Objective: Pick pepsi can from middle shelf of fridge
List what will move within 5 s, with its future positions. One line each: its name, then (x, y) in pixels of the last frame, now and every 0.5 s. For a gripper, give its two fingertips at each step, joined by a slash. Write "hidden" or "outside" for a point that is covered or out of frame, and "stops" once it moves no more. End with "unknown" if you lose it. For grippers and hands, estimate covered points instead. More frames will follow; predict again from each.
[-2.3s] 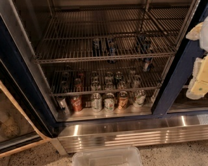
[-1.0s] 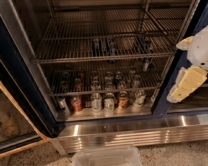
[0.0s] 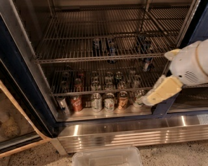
robot gripper with yellow fingers: (143, 101)/(165, 55) (130, 95)/(156, 55) (129, 92)/(157, 52) (124, 91)/(153, 54) (111, 90)/(145, 58) (99, 83)/(135, 59) (91, 82)/(128, 63) (89, 83)/(127, 63) (94, 87)/(132, 72) (96, 94)/(134, 83) (95, 92)/(133, 85)

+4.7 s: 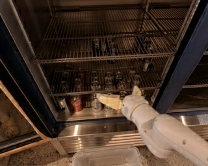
robot gripper with yellow fingers: (97, 96)/(135, 87) (95, 92)/(133, 85) (95, 90)/(133, 84) (92, 86)/(130, 80) (91, 86)/(130, 77) (91, 86)/(130, 76) (91, 85)/(130, 75) (91, 79)/(130, 68) (91, 76)/(128, 62) (91, 75)/(126, 60) (91, 72)/(126, 58)

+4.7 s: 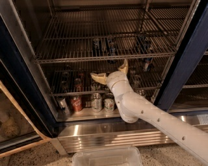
blue pepsi can: (112, 55) (112, 55) (112, 55) (112, 55) (112, 55) (112, 55) (112, 55) (112, 54) (110, 53) stops
robot gripper with yellow fingers: (91, 74)/(126, 59) (91, 71)/(126, 57) (92, 66)/(125, 56) (93, 62)/(124, 54) (93, 60)/(124, 53) (94, 59)/(123, 51) (94, 57)/(122, 50) (95, 55)/(121, 49) (98, 53)/(119, 49) (102, 52)/(118, 49) (104, 52)/(118, 50)

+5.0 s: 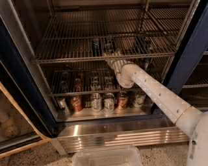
blue pepsi can: (110, 53) (112, 54) (112, 55) (113, 55) (113, 56) (114, 57) (115, 58) (115, 60) (116, 64) (118, 70) (121, 74)
robot gripper with yellow fingers: (104, 52)/(118, 50) (105, 54)/(120, 52) (106, 54)/(120, 53) (106, 55)/(121, 53) (106, 55)/(121, 54) (106, 55)/(122, 53) (107, 56)/(124, 53) (107, 57)/(124, 55) (108, 62)/(126, 60) (110, 65)/(129, 64) (112, 69)/(131, 67)

